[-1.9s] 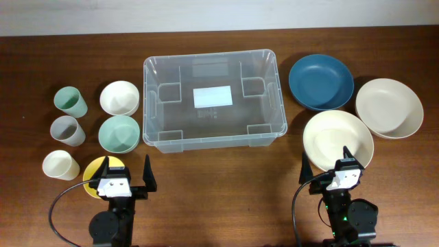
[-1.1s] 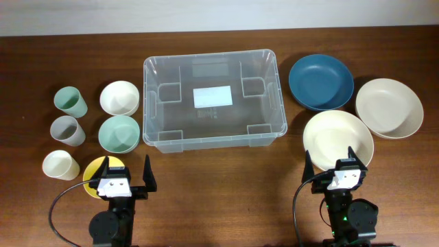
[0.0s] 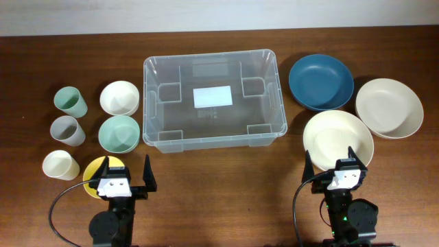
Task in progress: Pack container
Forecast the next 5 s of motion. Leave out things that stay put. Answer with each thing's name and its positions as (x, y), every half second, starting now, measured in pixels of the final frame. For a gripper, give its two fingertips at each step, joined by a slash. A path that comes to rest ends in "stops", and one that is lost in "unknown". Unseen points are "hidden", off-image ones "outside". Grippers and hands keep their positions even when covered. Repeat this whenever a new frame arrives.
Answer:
robot's right gripper: (308, 152)/(345, 148) (305, 152)/(342, 148) (311, 151)/(352, 142) (307, 147)/(345, 136) (386, 141)/(416, 175) (356, 152)/(377, 181) (348, 156)/(365, 179) (349, 165)/(356, 175) (350, 170)/(350, 170) (370, 160)/(370, 160) (369, 156)/(380, 169)

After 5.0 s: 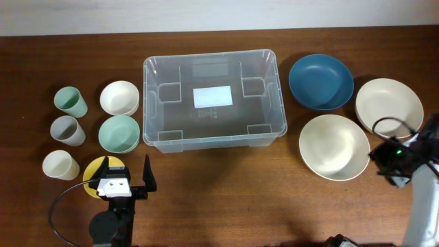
large cream bowl: (334, 148) (334, 148) (337, 145) (335, 142) (337, 137) (357, 115) (305, 80) (247, 71) (217, 84) (187, 98) (187, 102)
robot's right gripper: (369, 156)/(380, 169) (356, 169)/(363, 178) (358, 169)/(358, 169) (355, 168)/(355, 168) (358, 165)/(358, 165) (364, 154)/(364, 154) (365, 85)/(365, 85) (242, 75)/(242, 75) (219, 88)/(219, 88) (220, 95)/(220, 95) (218, 100)/(218, 100)

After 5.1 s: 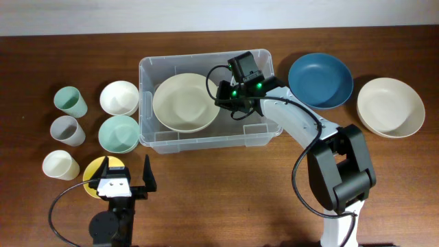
robot's right gripper: (218, 101)/(218, 101) (215, 102)/(223, 104) (262, 50)/(294, 61) (402, 80)/(423, 113) (404, 108)/(418, 140) (395, 115)/(409, 145) (393, 118)/(406, 146) (392, 118)/(405, 145) (391, 124)/(401, 145) (393, 129)/(399, 141) (398, 134)/(398, 134)

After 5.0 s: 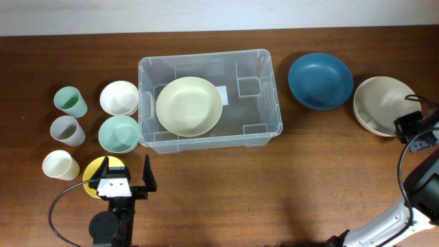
large beige bowl: (387, 106) (409, 98) (404, 81) (293, 53) (203, 90) (194, 92) (193, 95) (192, 98) (189, 102) (187, 105) (187, 105)
robot's right gripper: (398, 134)/(398, 134) (422, 139)/(422, 139) (415, 99)/(415, 100) (297, 67)/(297, 67) (228, 93)/(229, 94) (223, 93)/(224, 93) (222, 97)/(224, 97) (216, 101)/(219, 102) (207, 100)/(225, 105) (237, 58)/(265, 63) (365, 45)/(393, 68)

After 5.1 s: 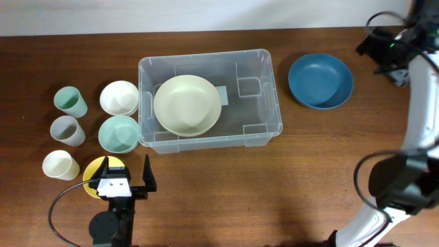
large blue bowl: (320, 81) (320, 81) (320, 81) (320, 81) (320, 81) (320, 81) (321, 80) (320, 78) (319, 74) (322, 64) (321, 47)
robot's right gripper: (357, 52)/(383, 75) (333, 75)/(358, 93) (327, 83)/(350, 99) (326, 84)/(349, 99) (329, 86)/(346, 97) (328, 89)/(345, 99) (339, 94)/(343, 96) (344, 96)/(344, 96) (341, 90)/(341, 90) (344, 81)/(344, 81) (346, 70)/(346, 70)

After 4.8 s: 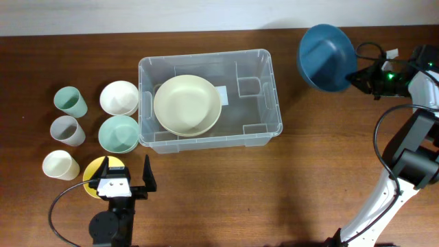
large blue bowl: (327, 58) (311, 32) (209, 68) (191, 79) (185, 88) (186, 99) (187, 104) stops
robot's right gripper: (345, 76)/(345, 76) (331, 43)/(331, 43) (241, 70)/(241, 70) (217, 83)/(217, 83) (216, 89)/(216, 89) (214, 92)/(218, 93) (211, 92)/(223, 94) (243, 49)/(277, 53) (355, 25)/(393, 40) (371, 125)/(407, 147) (390, 136)/(418, 163)

